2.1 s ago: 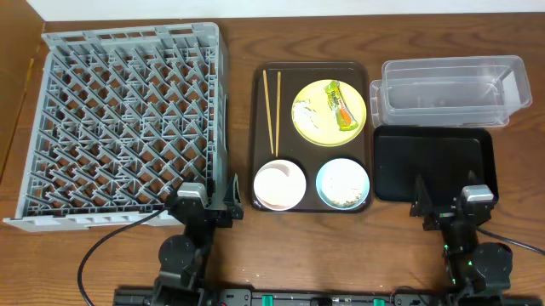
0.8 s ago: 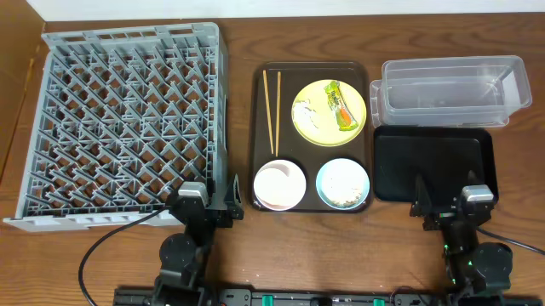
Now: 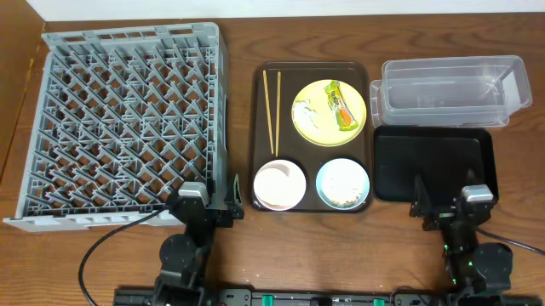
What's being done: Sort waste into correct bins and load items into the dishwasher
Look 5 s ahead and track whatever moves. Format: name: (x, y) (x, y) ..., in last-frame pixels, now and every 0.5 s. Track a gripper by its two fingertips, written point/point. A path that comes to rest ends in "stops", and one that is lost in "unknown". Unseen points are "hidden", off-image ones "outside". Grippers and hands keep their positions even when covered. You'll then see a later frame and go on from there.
yellow-green snack wrapper: (341, 105) (341, 105) (350, 104) (385, 98) (419, 93) (435, 93) (429, 100) stops
crumpled white tissue: (304, 113) (304, 113) (304, 113) (304, 113) (304, 113) (304, 113) (304, 113) hidden (330, 80) (396, 98) (399, 92)
left gripper: (181, 177)/(236, 174) (218, 158)/(239, 178) (244, 145)/(241, 180) stops
right gripper: (418, 175)/(471, 171) (396, 139)/(424, 150) (385, 110)/(393, 130) (402, 101)/(410, 115) (419, 91)/(426, 100) (387, 89)/(393, 100) (305, 97)/(310, 118) (302, 107)/(306, 123) (326, 80)/(331, 88) (382, 91)/(396, 105) (328, 144)/(334, 166)

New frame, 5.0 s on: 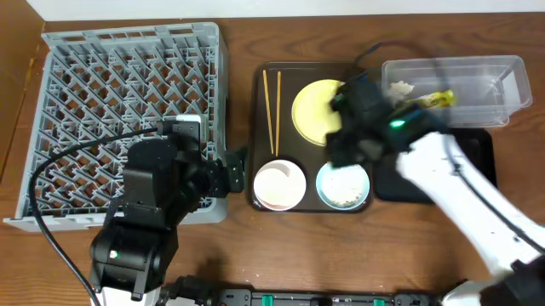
light blue bowl: (342, 184) (343, 183) (345, 180) (364, 148) (385, 142) (395, 140) (397, 141) (396, 142) (396, 144) (346, 166) (330, 174)
rice and food scraps: (343, 186) (344, 186) (346, 184) (364, 150) (404, 166) (409, 166) (408, 164) (408, 163) (407, 162) stops
right gripper: (330, 140)/(336, 164) (304, 183)/(324, 184) (315, 182)/(325, 179) (340, 148)/(348, 148) (372, 138)/(377, 144) (388, 135)/(392, 143) (390, 136)/(394, 144) (390, 138)/(393, 145) (389, 139)/(393, 146) (329, 180)/(336, 178) (311, 191)/(320, 186)

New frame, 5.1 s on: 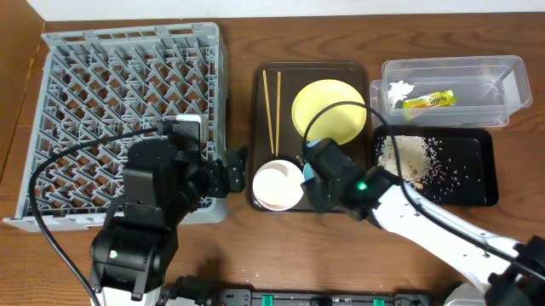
light blue bowl: (329, 174) (336, 181) stops
white cup: (272, 185) (272, 185) (281, 178) (301, 161) (305, 161) (301, 162) (300, 158) (245, 155) hidden hidden (120, 181)
left gripper: (246, 148)/(242, 182) (247, 159)/(243, 193) (249, 164)/(245, 196) (276, 155)/(272, 162) (295, 159)/(291, 153) (299, 165)/(295, 158) (300, 163)/(296, 157) (249, 153)/(250, 167) (177, 155)/(176, 180) (126, 166)/(116, 190) (127, 159)/(116, 185)
right gripper: (310, 192)/(318, 187) (292, 183)/(302, 186) (294, 173)/(299, 180) (319, 146)/(321, 154) (322, 139)/(324, 148) (315, 139)/(319, 150) (312, 129)/(320, 144) (306, 159)/(318, 175) (303, 184)/(318, 200) (303, 185)/(319, 205) (305, 187)/(321, 207)

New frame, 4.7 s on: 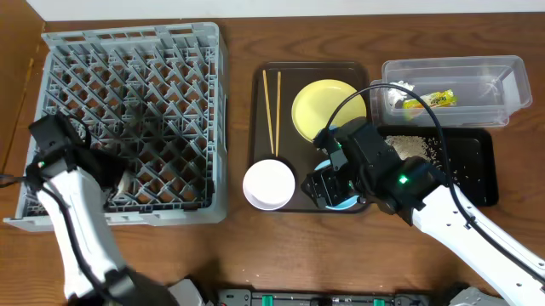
white cup: (118, 180) (121, 182) (123, 185) (123, 190) (123, 194) hidden hidden hidden hidden hidden hidden
left gripper: (126, 167)/(114, 191) (128, 153)/(117, 180) (135, 146)/(128, 173) (146, 143)/(145, 168) (157, 139)/(163, 163) (197, 145)/(204, 175) (206, 146)/(214, 178) stops
right gripper: (303, 185)/(319, 205) (306, 189)/(322, 208) (307, 187)/(323, 206) (305, 182)/(321, 201) (304, 176)/(319, 196) (293, 142)/(307, 163) (290, 141)/(302, 162) (304, 147)/(320, 164) (378, 144)/(417, 141) (408, 178)/(454, 168) (403, 192)/(454, 175)

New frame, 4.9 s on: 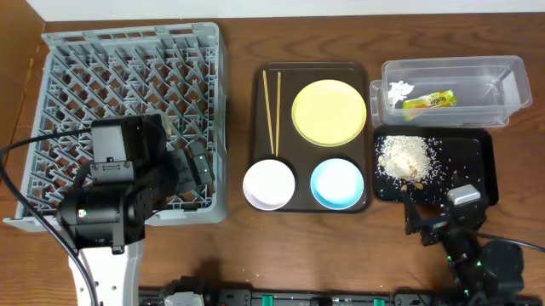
wooden chopstick: (278, 114) (278, 114) (278, 114) (278, 114) (278, 114) (278, 114) (278, 114) (261, 111) (233, 106) (215, 108) (208, 123)
left gripper: (206, 146)/(214, 178) (206, 145)/(214, 178) (206, 145)/(215, 178) (228, 119)/(234, 153) (258, 111)/(268, 124) (272, 119)/(285, 119) (275, 123)/(284, 123) (258, 120)/(265, 120) (230, 114)/(236, 114) (212, 118)/(218, 118) (227, 118)/(240, 119)

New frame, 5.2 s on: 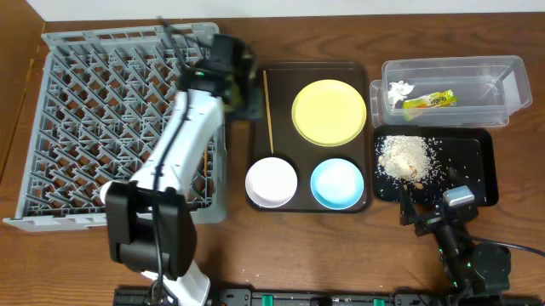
light blue bowl: (336, 184) (336, 184) (336, 184) (336, 184) (336, 184) (336, 184) (337, 182) (337, 180) (337, 178) (271, 145) (204, 112)
wooden chopstick: (268, 111) (268, 112) (253, 112) (221, 118) (207, 126) stops
left gripper: (240, 115)/(257, 116) (257, 121)/(267, 121) (249, 122)/(256, 122) (218, 126)/(225, 126) (225, 125)/(229, 133) (260, 116)/(260, 139) (279, 134)/(277, 150) (299, 151)/(294, 161) (318, 168)/(311, 173) (262, 134)/(254, 140) (206, 100)/(197, 107)

